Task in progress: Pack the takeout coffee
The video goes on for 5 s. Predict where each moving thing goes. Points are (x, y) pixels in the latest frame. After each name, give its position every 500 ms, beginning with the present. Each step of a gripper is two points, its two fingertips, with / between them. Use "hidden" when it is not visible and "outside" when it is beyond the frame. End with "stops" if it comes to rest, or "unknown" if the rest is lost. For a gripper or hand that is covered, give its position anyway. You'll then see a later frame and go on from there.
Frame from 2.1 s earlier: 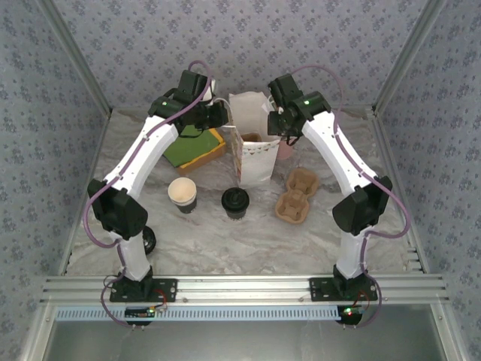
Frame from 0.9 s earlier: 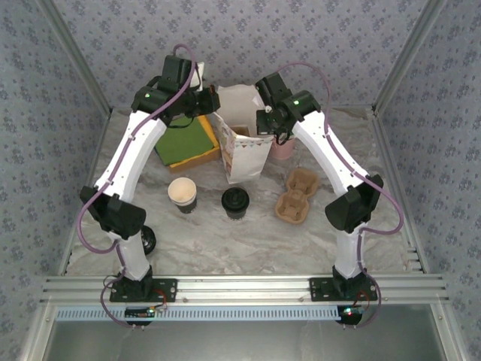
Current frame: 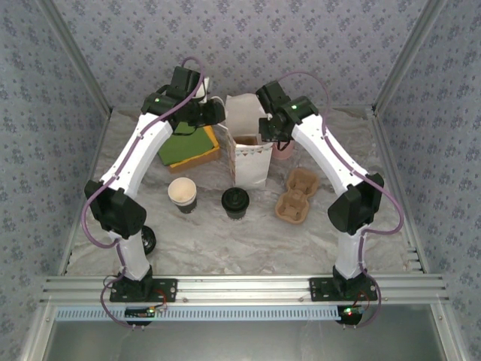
robot's left gripper: (216, 118)/(222, 116) (216, 119)/(225, 116) (214, 118)/(228, 115) (205, 114)/(226, 110) (177, 146)/(205, 141) (168, 177)/(197, 172) (161, 192)/(189, 186) (162, 192)/(189, 186) (158, 193)/(185, 186) stops
robot's right gripper: (269, 135)/(277, 135) (266, 130)/(279, 130) (265, 126)/(282, 127) (263, 127)/(293, 128) (257, 144)/(287, 143) (240, 166)/(270, 162) (231, 185)/(262, 183) (230, 191)/(261, 191) (224, 198)/(253, 196) (226, 198)/(251, 195) (223, 198)/(248, 196)

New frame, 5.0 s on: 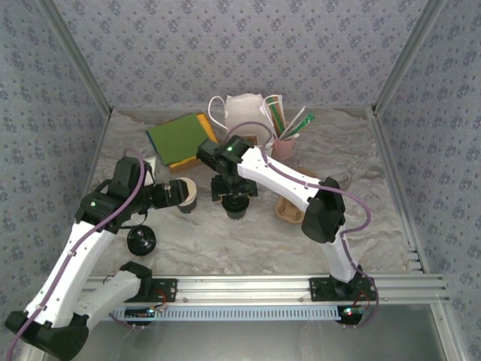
black lidded coffee cup: (235, 203) (235, 203) (235, 203) (235, 203) (235, 203) (235, 203) (235, 203) (236, 205) (242, 207) (256, 208) (270, 209)
robot's left gripper: (156, 195)/(184, 190) (165, 206)/(191, 202) (167, 208)/(192, 204) (167, 209)/(192, 204) (167, 209)/(192, 204) (167, 209)/(192, 204) (167, 209)/(192, 204) (167, 208)/(192, 204) (170, 199)/(194, 193) (183, 188)/(207, 183) (204, 161)/(224, 157)
robot's right gripper: (223, 198)/(248, 196) (224, 200)/(247, 197) (225, 200)/(248, 197) (224, 200)/(247, 197) (225, 200)/(247, 198) (225, 201)/(247, 198) (226, 201)/(246, 198) (226, 201)/(245, 198) (230, 207)/(249, 204) (241, 208)/(262, 205) (260, 202)/(281, 201)

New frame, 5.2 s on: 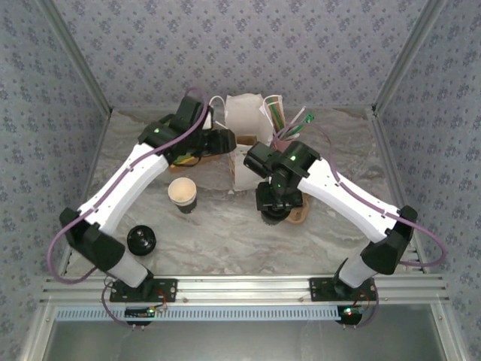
white paper bag: (249, 143) (249, 143) (250, 147) (249, 152) (249, 160) (248, 164) stops
black lidded coffee cup: (275, 210) (277, 214) (279, 216) (280, 218) (281, 220) (281, 219) (282, 215) (285, 202) (287, 180) (287, 168) (281, 160)
robot's left gripper: (213, 148)/(232, 144) (225, 143)/(236, 141) (231, 149)/(234, 148) (227, 169)/(230, 168) (231, 175)/(233, 174) (232, 180)/(237, 177) (211, 176)/(237, 165) (206, 172)/(233, 161) stops
robot's right gripper: (266, 206)/(288, 205) (270, 211)/(292, 210) (270, 213)/(291, 212) (272, 215)/(293, 214) (273, 217)/(294, 216) (273, 219)/(295, 218) (274, 215)/(296, 214) (282, 202)/(305, 203) (285, 175)/(307, 177) (290, 164)/(312, 168) (284, 156)/(305, 159)

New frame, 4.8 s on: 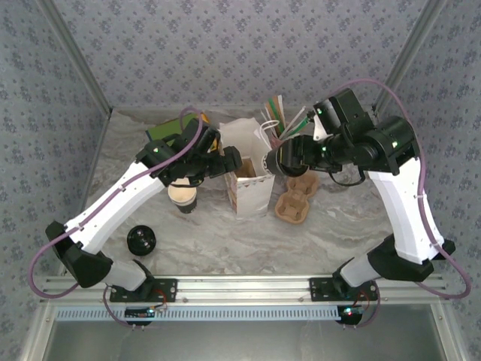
black lidded coffee cup: (285, 162) (275, 158) (260, 154) (252, 154) (251, 160) (248, 163) (247, 165) (247, 168) stops
robot's left gripper: (208, 173)/(236, 163) (207, 173)/(235, 163) (192, 176)/(219, 164) (181, 179)/(207, 166) (178, 182)/(203, 168) (175, 185)/(200, 170) (170, 189)/(194, 173) (169, 192)/(193, 176) (168, 195)/(192, 180) stops
robot's right gripper: (286, 158)/(308, 161) (276, 154)/(296, 157) (258, 148)/(278, 152) (249, 147)/(269, 150) (244, 156)/(265, 157) (240, 159)/(260, 158) (239, 162)/(259, 160) (243, 171)/(262, 169) (244, 175)/(263, 173) stops

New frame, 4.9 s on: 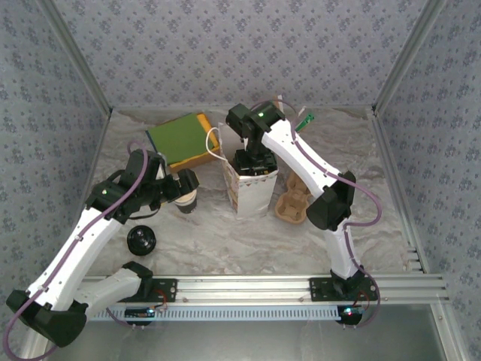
robot's left gripper: (170, 195)/(194, 182) (170, 195)/(194, 182) (170, 195)/(195, 182) (173, 197)/(196, 184) (180, 198)/(203, 186) stops

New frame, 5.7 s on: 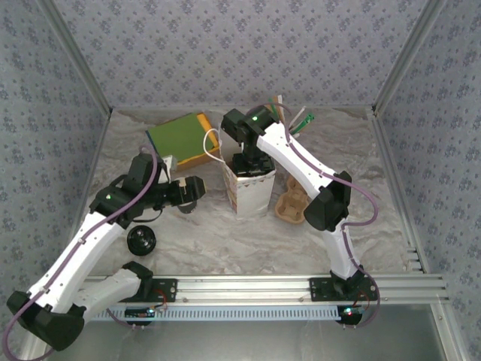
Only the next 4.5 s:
robot's left gripper: (178, 195)/(202, 188) (170, 192)/(195, 185) stops

